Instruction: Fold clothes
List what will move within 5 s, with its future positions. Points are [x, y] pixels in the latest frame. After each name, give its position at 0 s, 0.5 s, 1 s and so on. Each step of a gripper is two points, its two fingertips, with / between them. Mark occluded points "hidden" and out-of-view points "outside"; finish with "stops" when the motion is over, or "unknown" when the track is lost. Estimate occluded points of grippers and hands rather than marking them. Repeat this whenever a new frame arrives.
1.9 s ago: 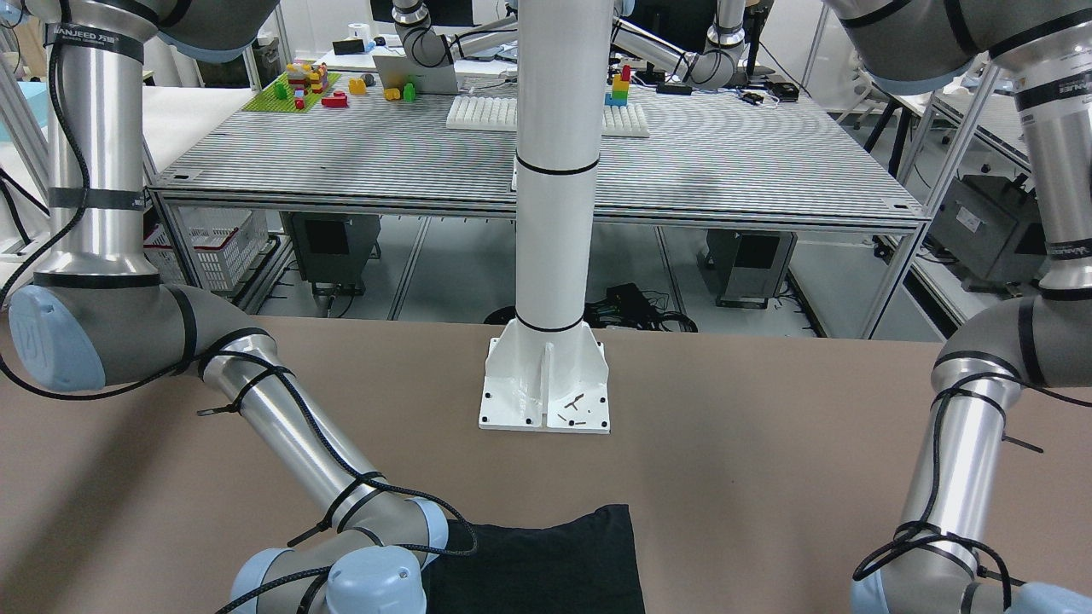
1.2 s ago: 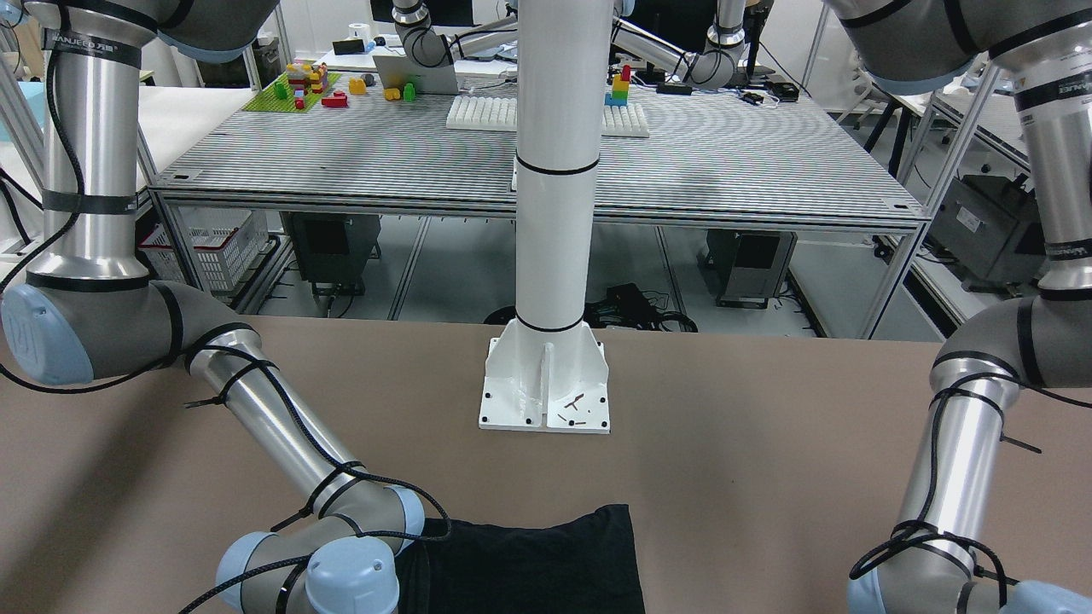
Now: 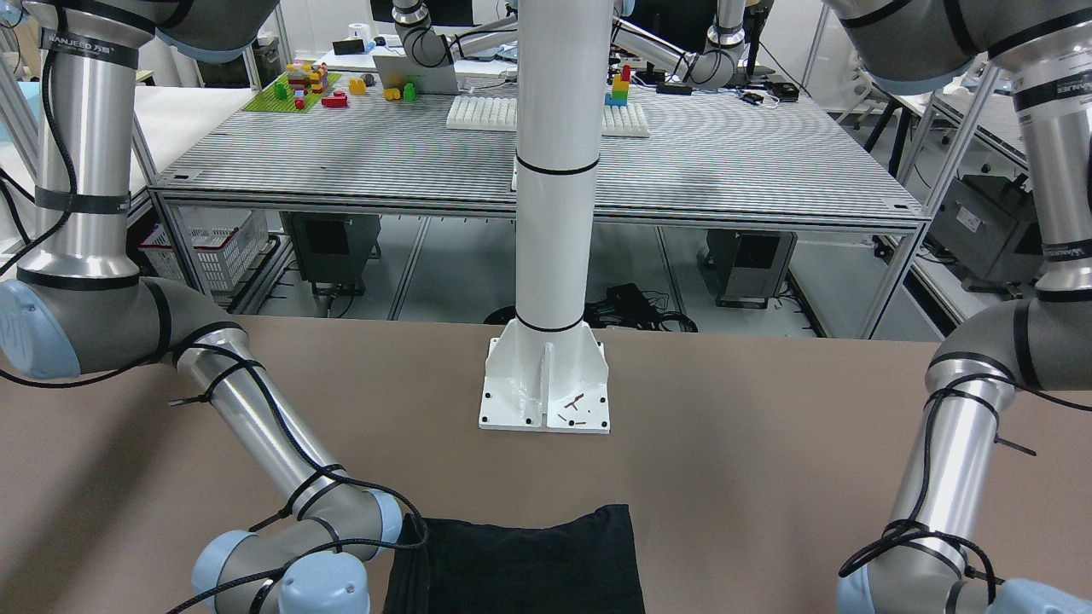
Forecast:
left gripper: outside outside outside outside outside outside outside [398, 565]/[445, 548] [406, 549]/[454, 535] [415, 536]/[462, 524] [436, 543]/[471, 533]

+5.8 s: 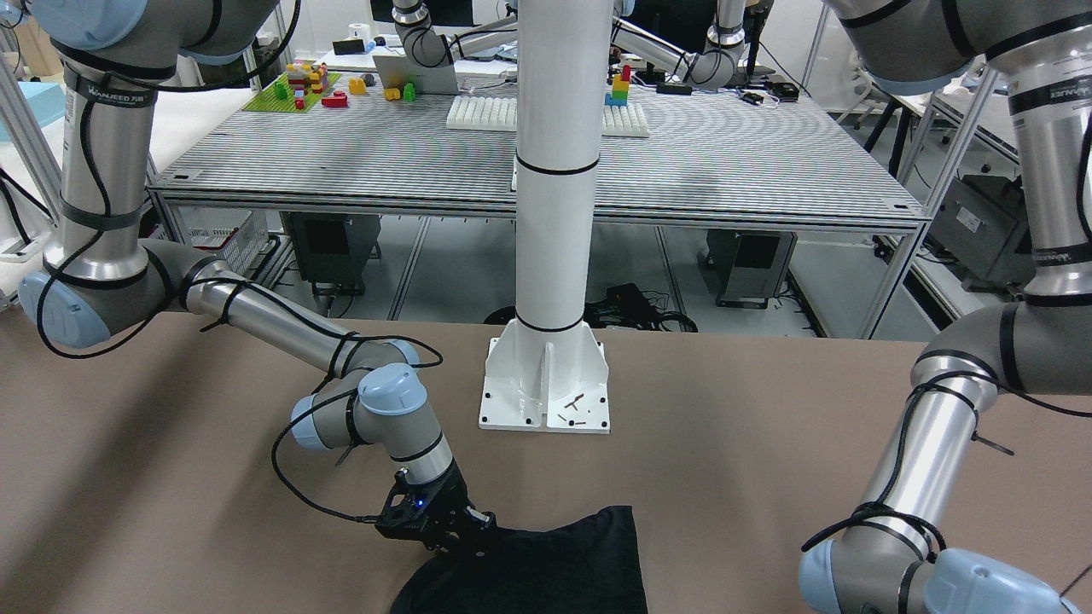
black garment: [532, 571] [532, 570] [532, 568] [531, 568] [531, 568] [531, 568] [530, 568] [529, 568] [525, 567] [520, 567] [513, 562]
left gripper: [473, 554]/[485, 549] [478, 549]/[490, 543] [481, 543]/[493, 537] [479, 543]/[491, 538] [478, 544]/[490, 539] [478, 544]/[490, 539] [476, 545]/[488, 540] [475, 546]/[486, 541] [472, 543]/[484, 538] [469, 541]/[481, 536] [465, 529]/[477, 524]
right gripper: outside outside outside outside [618, 530]/[657, 549] [607, 519]/[648, 536] [601, 511]/[641, 529] [596, 505]/[635, 524] [593, 501]/[622, 514] [589, 496]/[607, 504] [590, 490]/[598, 493]

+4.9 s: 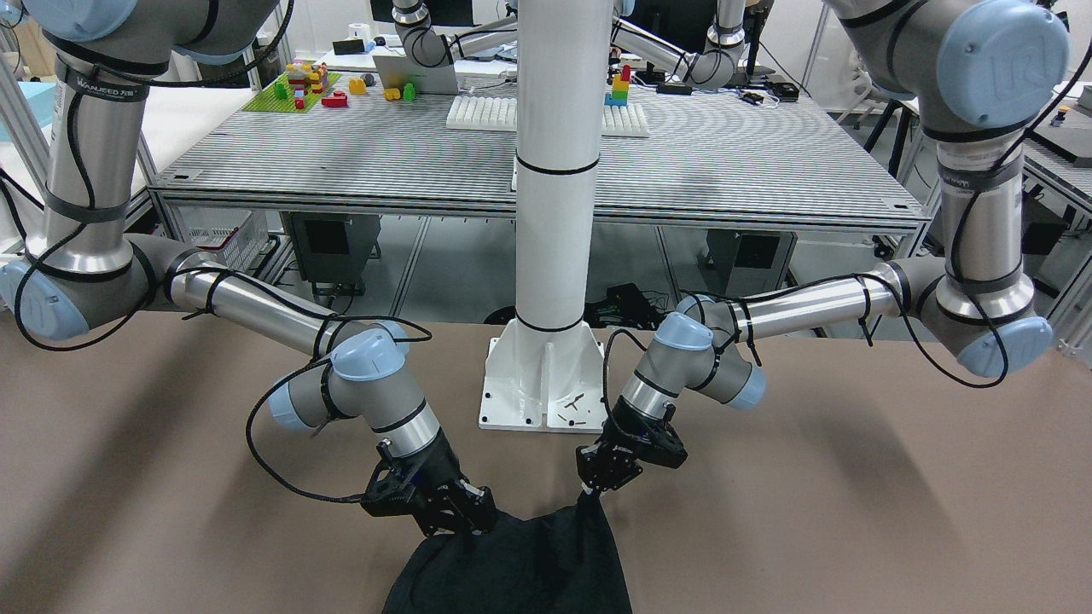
black garment: [517, 566] [501, 550] [497, 532] [481, 544] [460, 574] [464, 589] [479, 600] [483, 604] [479, 605] stops
left gripper: [467, 539]/[479, 534] [458, 501]/[472, 496] [469, 455]/[482, 450] [452, 480]/[465, 474] [420, 546]/[432, 540] [397, 581]/[413, 577] [377, 605]/[398, 603] outside outside outside outside
right gripper: [587, 493]/[595, 496] [597, 479]/[605, 483] [591, 447]/[599, 452] [581, 486]/[591, 491] [570, 568]/[581, 573] [578, 598]/[594, 602] [594, 609]/[616, 610] outside outside outside outside

